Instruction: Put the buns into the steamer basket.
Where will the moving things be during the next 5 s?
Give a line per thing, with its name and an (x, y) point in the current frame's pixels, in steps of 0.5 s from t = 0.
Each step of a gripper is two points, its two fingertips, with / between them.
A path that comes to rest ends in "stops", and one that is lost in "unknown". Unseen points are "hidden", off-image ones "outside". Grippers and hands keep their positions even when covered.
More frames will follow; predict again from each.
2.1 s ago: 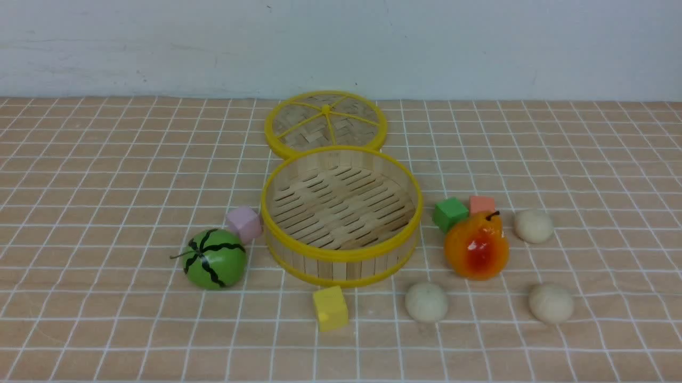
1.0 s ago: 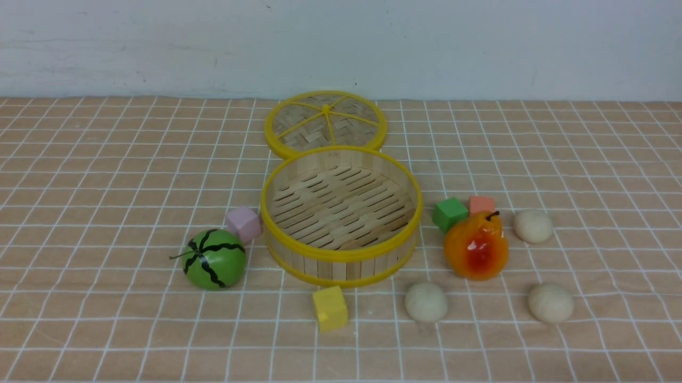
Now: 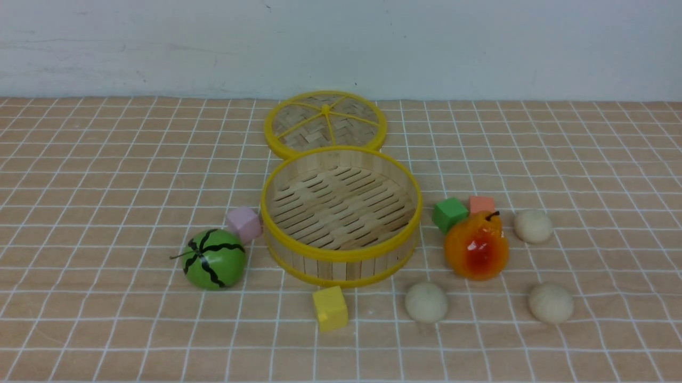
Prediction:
white bun: (551, 303) (551, 303) (551, 303) (551, 291) (552, 279) (509, 226) (393, 183) (356, 205) stops
robot's right gripper: outside (641, 250)/(661, 249) (558, 278)/(582, 274) (546, 292)/(569, 287) (551, 293)/(552, 293) (528, 213)/(528, 213) (376, 165)/(376, 165) (350, 203)/(360, 200) (371, 162)/(399, 151) (436, 188)/(460, 176) (433, 265)/(450, 257)

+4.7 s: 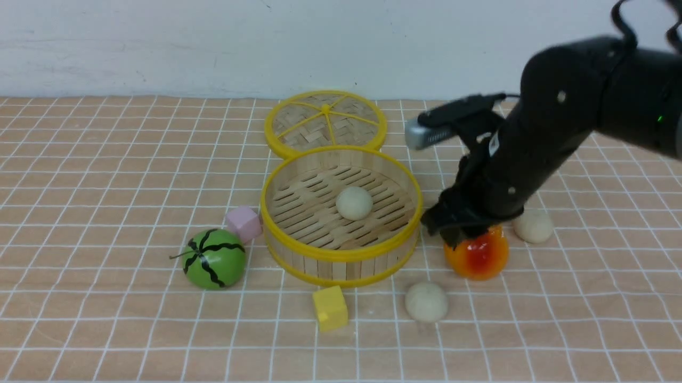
white bun: (426, 302) (426, 302) (429, 292) (419, 260) (352, 193) (311, 212) (312, 226) stops
robot's right gripper: (443, 236)/(463, 226) (427, 274)/(445, 266) (421, 297)/(434, 292) (419, 251)/(421, 250) (342, 164)/(343, 164) (313, 208)/(314, 208) (308, 213)/(329, 211) (403, 146)/(433, 145) (525, 168)/(557, 169) (528, 218)/(551, 216) (538, 217)/(538, 217)

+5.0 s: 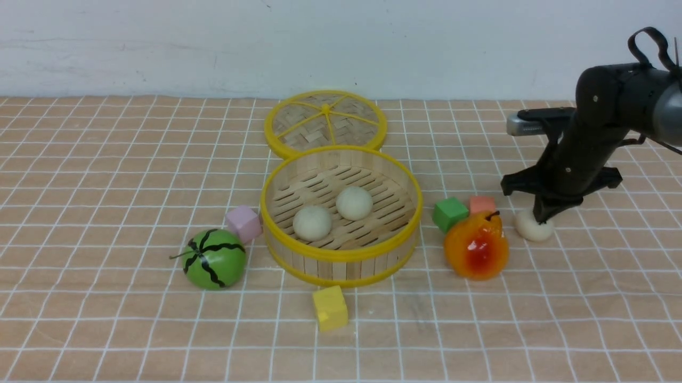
white bun: (535, 224) (534, 225) (533, 225) (503, 220) (432, 210) (390, 204) stops
robot's right gripper: (538, 217)/(538, 217) (536, 195)/(536, 195) (529, 216)/(548, 215) (515, 174)/(516, 174) (399, 171)/(400, 171) (387, 197)/(404, 197) (421, 146)/(449, 141) (612, 101)/(612, 101) outside outside outside

